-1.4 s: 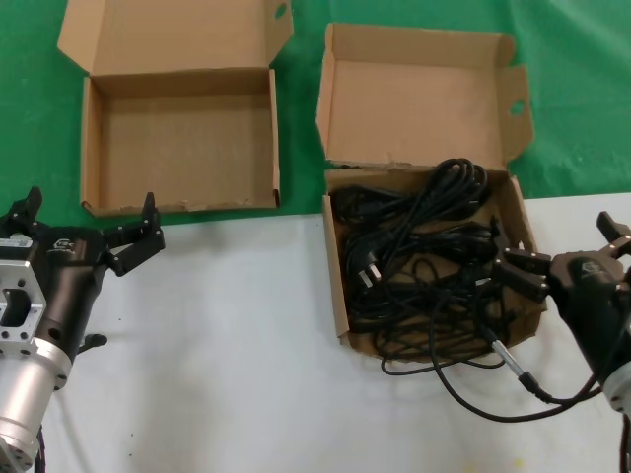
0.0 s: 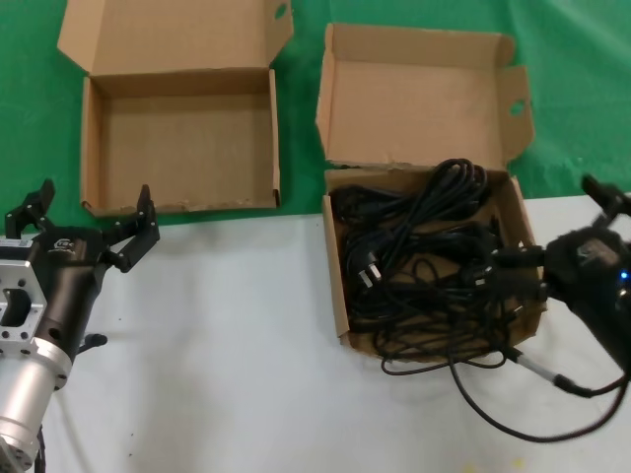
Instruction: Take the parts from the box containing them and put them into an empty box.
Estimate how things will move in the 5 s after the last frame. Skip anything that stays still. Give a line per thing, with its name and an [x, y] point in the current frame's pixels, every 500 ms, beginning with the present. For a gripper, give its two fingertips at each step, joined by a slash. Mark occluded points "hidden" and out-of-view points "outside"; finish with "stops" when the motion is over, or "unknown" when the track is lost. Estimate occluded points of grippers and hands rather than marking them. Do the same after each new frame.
bundled black power cord: [415, 222] [415, 222] [415, 222] [415, 222] [414, 222] [404, 211] [381, 182] [359, 154] [243, 95] [198, 78] [200, 91]
left gripper: [48, 181]/[146, 186] [68, 179]/[130, 182] [87, 176]/[115, 177] [99, 174]/[106, 174] stops
right gripper: [478, 239]/[586, 178] [455, 242]/[512, 182] [433, 245]/[439, 185] [418, 241]/[397, 192] [415, 229]/[402, 203] [406, 210]/[399, 198] [390, 180]/[382, 169] [373, 151]/[366, 139] [252, 95]/[247, 83] [229, 63]/[244, 46] [270, 45]/[317, 20]

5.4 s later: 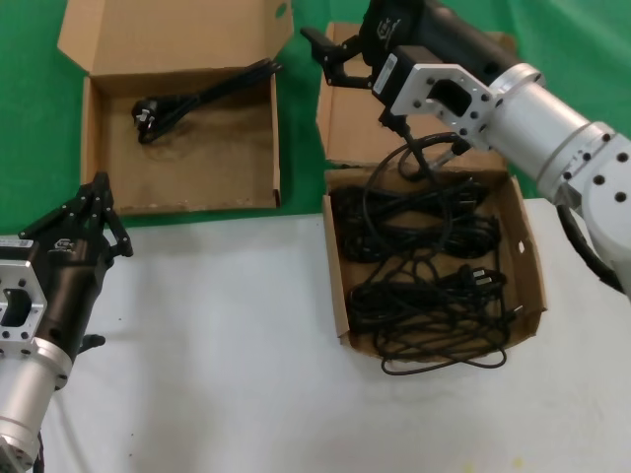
left gripper: [99, 174]/[106, 174] [78, 178]/[118, 179] [57, 182]/[130, 184] [38, 189]/[139, 192] [28, 196]/[140, 199] [25, 199]/[140, 202] stops
right gripper: [304, 32]/[377, 0] [333, 66]/[415, 14] [362, 101]/[454, 29] [398, 136]/[498, 72] [442, 177]/[546, 136] [475, 207]/[580, 182] [489, 219]/[595, 203] stops

